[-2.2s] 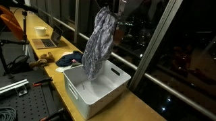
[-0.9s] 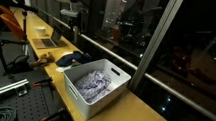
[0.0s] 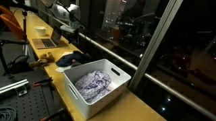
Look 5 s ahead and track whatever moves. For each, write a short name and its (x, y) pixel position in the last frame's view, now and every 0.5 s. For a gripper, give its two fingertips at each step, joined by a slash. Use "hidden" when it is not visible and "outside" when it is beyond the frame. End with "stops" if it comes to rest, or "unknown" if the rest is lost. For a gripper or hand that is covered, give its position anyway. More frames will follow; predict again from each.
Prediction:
navy and pink garment: (73, 59) (73, 59) (73, 59) (74, 60) (74, 60) (76, 55) (80, 47) (83, 39) (93, 28) (97, 34) (93, 53)
gripper: (77, 46)/(70, 44) (78, 50)/(71, 47) (81, 59)/(74, 56) (80, 65)/(73, 62) (79, 65)/(75, 63) (77, 57)/(75, 57) (76, 42)/(76, 42) (83, 34)/(83, 34) (93, 23)/(93, 23) (99, 26)/(99, 26) (102, 34)/(101, 34)

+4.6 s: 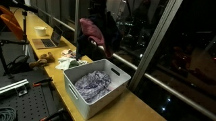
navy and pink garment: (98, 35) (92, 58) (86, 77) stops
gripper: (100, 28)/(100, 28) (102, 35)/(101, 34) (104, 37)/(96, 34) (98, 31)/(87, 28) (86, 34)/(77, 31) (81, 38)/(73, 35) (75, 45)/(68, 42) (73, 50)/(66, 47) (71, 57)/(64, 54) (71, 59)/(65, 56) (70, 57)/(68, 56)

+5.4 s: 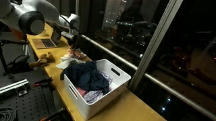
peach printed shirt: (76, 54) (79, 50) (89, 46) (95, 46) (92, 47) (90, 47) (83, 54) (86, 66) (94, 75) (95, 88) (94, 88)
gripper: (72, 50)/(72, 50) (82, 40)/(82, 40) (93, 33)/(93, 33) (98, 32)/(98, 32) (97, 32)/(97, 32) (94, 31)/(94, 31) (86, 30)/(86, 29) (95, 35)/(95, 34) (103, 49)/(102, 49) (98, 48)/(93, 46) (86, 46)/(79, 44)

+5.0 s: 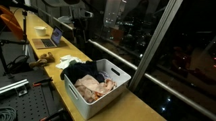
navy and pink garment: (84, 76) (84, 76) (84, 76) (84, 76) (84, 76) (84, 76) (84, 76) (84, 76) (84, 75) (84, 73) (84, 67)
gripper: (86, 46)/(79, 44) (76, 53)/(69, 51) (73, 56)/(66, 54) (75, 64)/(68, 62) (76, 68)/(69, 65) (78, 64)/(71, 62) (79, 65)/(72, 63) (77, 67)/(73, 66) (75, 70)/(74, 70) (78, 61)/(78, 61) (86, 42)/(86, 42)

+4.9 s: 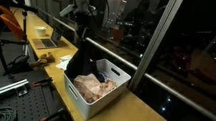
navy and pink garment: (83, 67) (87, 67) (88, 73) (88, 75) stops
peach printed shirt: (93, 87) (94, 89) (96, 90) stops
gripper: (84, 45)/(83, 45) (91, 44)/(91, 44) (96, 52)/(93, 51) (95, 44)/(87, 44) (92, 43)/(81, 43) (92, 47)/(81, 47) (94, 52)/(84, 52) (93, 60)/(83, 60) (94, 64)/(84, 64) (92, 67)/(83, 67) (89, 68)/(86, 67)

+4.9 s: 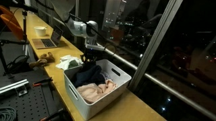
gripper: (89, 68)/(86, 68) (91, 59)/(91, 59) (92, 53)/(91, 53) (87, 66)/(83, 66) (90, 63)/(79, 62) (90, 44)/(78, 44) (84, 44)/(74, 44) (79, 50)/(70, 50) (77, 58)/(68, 56) (76, 63)/(67, 61) (75, 61)/(71, 60)

